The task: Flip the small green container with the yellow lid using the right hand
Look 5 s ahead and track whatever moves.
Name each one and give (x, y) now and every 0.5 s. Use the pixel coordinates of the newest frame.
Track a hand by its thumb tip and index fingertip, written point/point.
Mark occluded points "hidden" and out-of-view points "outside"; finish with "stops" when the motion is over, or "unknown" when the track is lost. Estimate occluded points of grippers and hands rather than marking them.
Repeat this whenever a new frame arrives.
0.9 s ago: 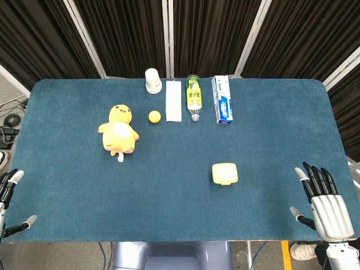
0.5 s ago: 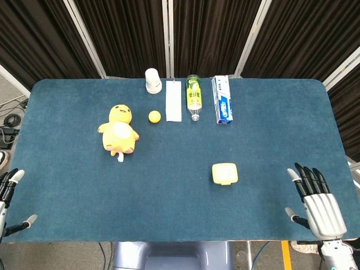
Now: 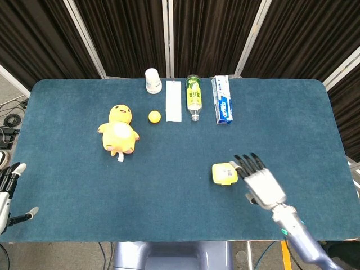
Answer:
small green container with yellow lid: (225, 174) (225, 174) (226, 172) (222, 168) (206, 172) (216, 179) (221, 179) (223, 179) (224, 178) (222, 175) (209, 180)
left robot hand: (38, 209)/(25, 164) (37, 205)/(23, 161) (37, 205)/(24, 161) (38, 205)/(26, 162) (40, 206)/(29, 163) (42, 206)/(31, 163) (42, 206)/(33, 164) stops
right robot hand: (247, 195)/(231, 162) (209, 184)/(190, 165) (211, 181)/(199, 163) (211, 179)/(200, 163) (201, 179)/(198, 161) (210, 187)/(205, 164) (227, 192)/(209, 166) (222, 196)/(201, 178) (214, 194)/(197, 183) (215, 188)/(204, 179) (205, 187)/(200, 172)

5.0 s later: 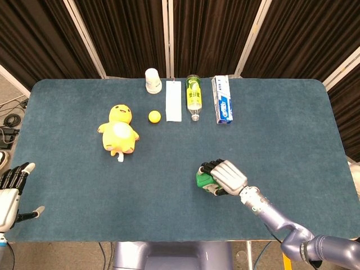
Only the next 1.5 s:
small green container with yellow lid: (209, 180) (210, 185) (216, 191) (216, 191)
right robot hand: (205, 187)/(200, 172) (206, 191)/(201, 175) (223, 197)/(212, 162) (248, 194)/(242, 152)

